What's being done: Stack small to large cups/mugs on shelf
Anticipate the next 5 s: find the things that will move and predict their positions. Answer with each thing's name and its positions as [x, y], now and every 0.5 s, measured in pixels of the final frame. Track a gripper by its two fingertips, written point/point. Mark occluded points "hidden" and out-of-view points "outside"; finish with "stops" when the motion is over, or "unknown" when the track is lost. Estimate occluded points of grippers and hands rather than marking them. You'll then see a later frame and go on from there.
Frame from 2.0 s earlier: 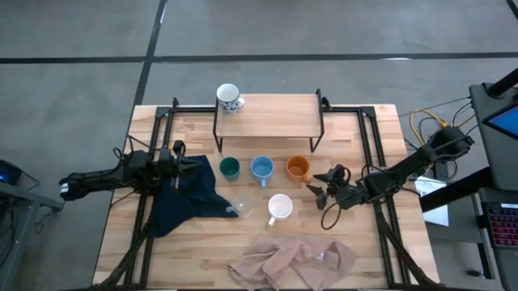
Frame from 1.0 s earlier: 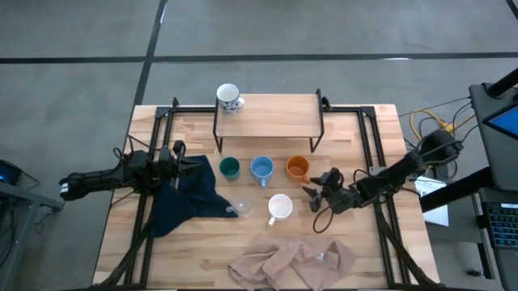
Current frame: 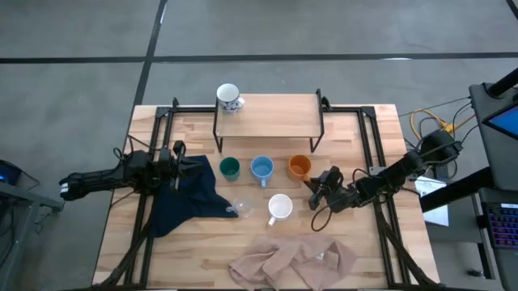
orange mug: [299, 168] [297, 168] [297, 161] [294, 145] [289, 127] [276, 113] [266, 100] [262, 93] [258, 88] stops
robot's right gripper: [303, 181]/[304, 180] [301, 182]/[302, 180] [302, 174]/[303, 173] [303, 158]/[304, 156] [294, 141]/[296, 140] [282, 126]/[284, 124] [272, 112]/[273, 111] [265, 103]/[266, 102] [263, 99]/[264, 98] stops

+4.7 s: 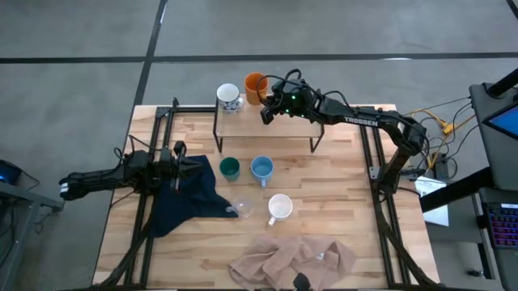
robot's right gripper: [261, 99]/[262, 98] [261, 102]/[262, 101] [260, 103]/[261, 102] [257, 103]/[258, 102] [257, 103]/[258, 102] [255, 106]/[256, 105] [255, 109]/[258, 106] [253, 107]/[257, 102] [255, 107]/[259, 103] stops

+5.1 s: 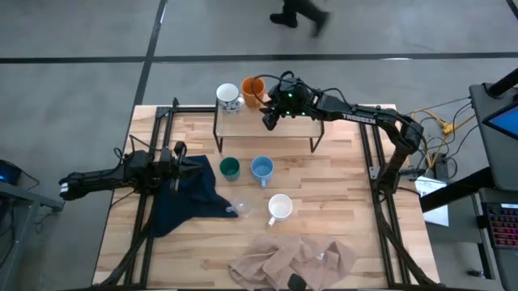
robot's left gripper: [203, 167]/[203, 167] [199, 164]/[199, 164] [195, 162]/[195, 162] [191, 160]/[191, 160] [191, 160]/[191, 160] [188, 154]/[188, 154] [187, 145]/[187, 145] [184, 141]/[184, 141] [184, 143]/[184, 143] [184, 147]/[184, 147] [184, 152]/[184, 152]
robot's right gripper: [260, 109]/[263, 105] [280, 105]/[282, 100] [313, 109]/[314, 104] [309, 137]/[309, 132] [309, 165]/[309, 160] [324, 172]/[323, 168] [328, 185]/[327, 181] [335, 206]/[333, 204] [339, 220]/[337, 217] [322, 228]/[321, 224] [307, 228]/[308, 225]

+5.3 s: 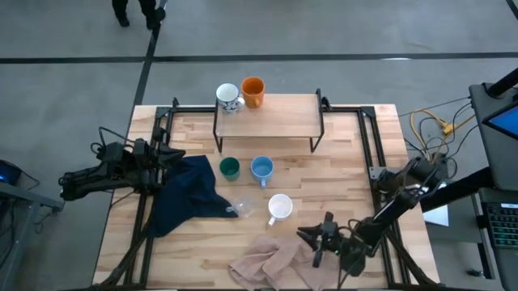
robot's right gripper: [297, 232]/[298, 229] [285, 241]/[286, 237] [276, 239]/[279, 233] [274, 233]/[277, 228] [268, 238]/[271, 232] [268, 232]/[271, 227] [266, 227]/[270, 222] [267, 225]/[268, 224] [267, 225]/[268, 224] [267, 224]/[267, 224] [269, 218]/[269, 218]

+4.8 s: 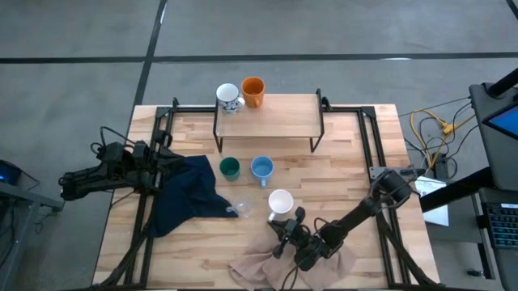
plain white mug: [280, 204] [282, 193] [279, 177] [274, 160] [270, 147] [267, 137] [272, 121] [275, 110] [277, 103] [278, 99] [278, 96]
robot's right gripper: [268, 221]/[268, 221] [271, 210]/[272, 210] [267, 197]/[267, 197] [266, 180]/[266, 179] [264, 167]/[264, 167] [262, 158]/[263, 157] [265, 141]/[265, 141] [268, 128]/[268, 128] [271, 120]/[271, 119] [270, 117]/[270, 117] [273, 112]/[273, 112]

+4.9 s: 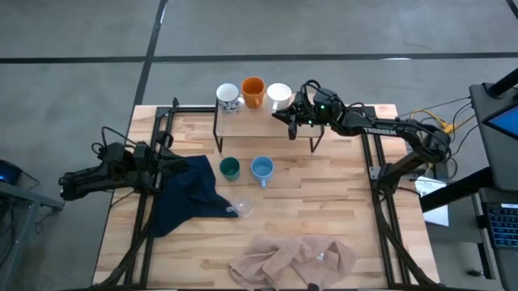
plain white mug: [278, 98] [278, 87] [277, 76] [279, 74] [282, 79] [278, 87] [275, 93] [275, 96] [274, 98] stops
robot's right gripper: [272, 114]/[272, 113] [273, 103]/[273, 103] [265, 89]/[265, 89] [268, 88]/[268, 88] [271, 93]/[271, 93] [268, 101]/[268, 101] [266, 107]/[266, 107] [267, 112]/[267, 112] [265, 114]/[265, 113] stops

